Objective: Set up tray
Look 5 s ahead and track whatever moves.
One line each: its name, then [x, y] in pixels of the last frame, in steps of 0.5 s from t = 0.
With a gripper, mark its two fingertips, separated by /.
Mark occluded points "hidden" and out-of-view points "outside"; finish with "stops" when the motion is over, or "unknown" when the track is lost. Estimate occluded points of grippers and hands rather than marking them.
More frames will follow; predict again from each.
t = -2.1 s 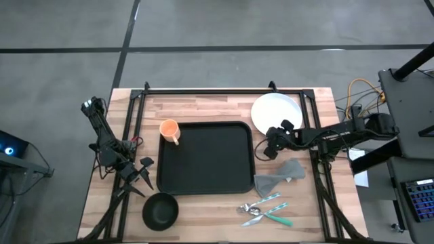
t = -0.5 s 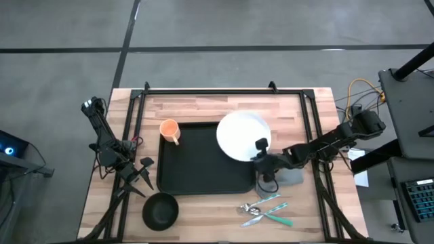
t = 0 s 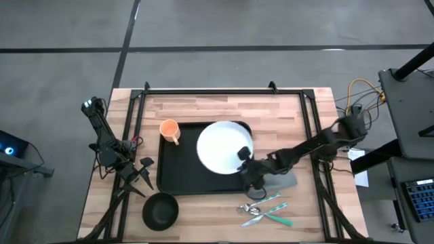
white plate: [224, 148] [210, 156] [201, 161] [195, 163] [191, 163] [189, 163] [188, 164] [186, 165] [185, 162] [184, 159] [183, 158]
robot's right gripper: [237, 170]/[237, 170] [224, 176]/[224, 176] [220, 181]/[220, 181] [215, 181]/[215, 181] [208, 181]/[208, 181] [207, 180]/[207, 180] [206, 183]/[206, 183] [204, 183]/[203, 182] [200, 180]/[198, 176] [197, 175]/[196, 172] [203, 175]/[202, 172]

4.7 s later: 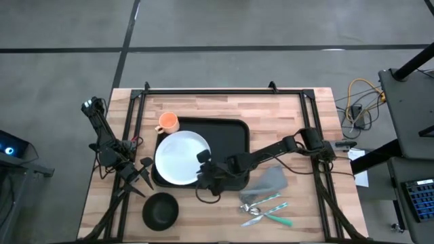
black bowl: [160, 211] [160, 211] [160, 211] [160, 211] [160, 211] [160, 211] [160, 211] [160, 211] [160, 211] [160, 212] [170, 209]
robot's left gripper: [153, 190]/[146, 197] [153, 190]/[146, 197] [153, 190]/[146, 197] [153, 186]/[147, 193] [157, 175]/[153, 184] [166, 183]/[163, 191] [174, 192]/[172, 201] [177, 198]/[176, 207] [166, 192]/[166, 200] [164, 191]/[164, 198] [172, 194]/[172, 194]
robot's right gripper: [199, 175]/[198, 172] [210, 177]/[209, 174] [220, 186]/[219, 183] [252, 173]/[250, 169] [262, 167]/[261, 163] [260, 163]/[259, 159] [264, 168]/[263, 164] stops

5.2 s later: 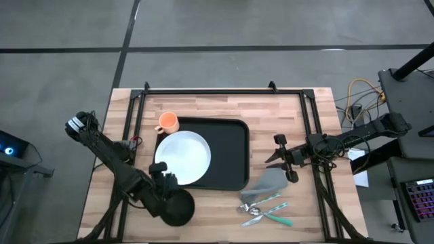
black bowl: [176, 207] [174, 182] [173, 166] [173, 160] [175, 158] [178, 157] stops
robot's left gripper: [177, 189]/[177, 189] [173, 164]/[173, 164] [166, 149]/[166, 149] [167, 146]/[167, 146] [171, 144]/[171, 144] [173, 143]/[174, 144] [176, 141]/[178, 145] [172, 187]/[171, 192] [154, 201]/[150, 205] [132, 212]/[127, 214] [134, 207]/[129, 210]
robot's right gripper: [266, 167]/[265, 164] [266, 167]/[265, 163] [265, 166]/[264, 162] [265, 166]/[264, 162] [265, 166]/[264, 162] [265, 165]/[264, 162] [265, 166]/[264, 162] [265, 166]/[264, 162] [266, 166]/[264, 162] [266, 166]/[265, 162] [268, 175]/[266, 172]

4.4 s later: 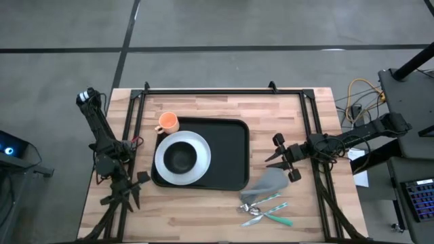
gray cloth napkin: [266, 183] [266, 183] [266, 183] [266, 183] [266, 183] [264, 184] [259, 181] [257, 160] [253, 140] [245, 138] [239, 136]
robot's left gripper: [137, 209]/[132, 212] [128, 211]/[123, 213] [143, 197]/[139, 201] [150, 192]/[146, 196] stops
robot's right gripper: [266, 166]/[265, 162] [267, 172]/[266, 168] [259, 183]/[257, 179] [251, 195]/[249, 191] [247, 195]/[245, 189] [244, 193]/[244, 193] [239, 189]/[239, 189] [248, 149]/[248, 149] [246, 123]/[246, 123] [232, 137]/[232, 137] [230, 129]/[230, 129]

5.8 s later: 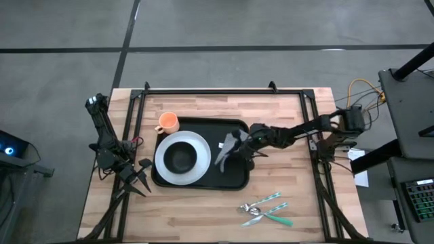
robot's right gripper: [225, 155]/[225, 155] [226, 163]/[226, 163] [236, 165]/[234, 162] [237, 152]/[236, 144] [233, 161]/[233, 153] [233, 157]/[234, 150] [233, 161]/[232, 154] [231, 158]/[230, 151] [235, 163]/[234, 156] [250, 187]/[248, 181] [262, 196]/[260, 190]

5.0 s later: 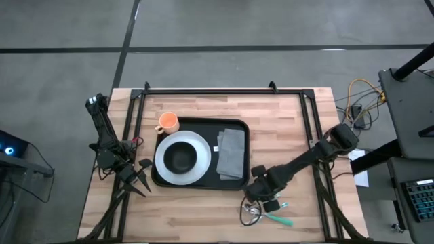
fork with patterned teal handle: [259, 202] [259, 202] [259, 202] [259, 203] [256, 202] [255, 202] [256, 204] [256, 204] [256, 204] [255, 201] [257, 211]
robot's right gripper: [262, 196]/[260, 190] [264, 204]/[263, 198] [264, 206]/[263, 201] [266, 203]/[266, 203] [259, 206]/[259, 206] [262, 203]/[261, 202] [262, 204]/[259, 199] [260, 204]/[257, 199] [261, 202]/[259, 199] [261, 200]/[261, 199] [267, 209]/[267, 208]

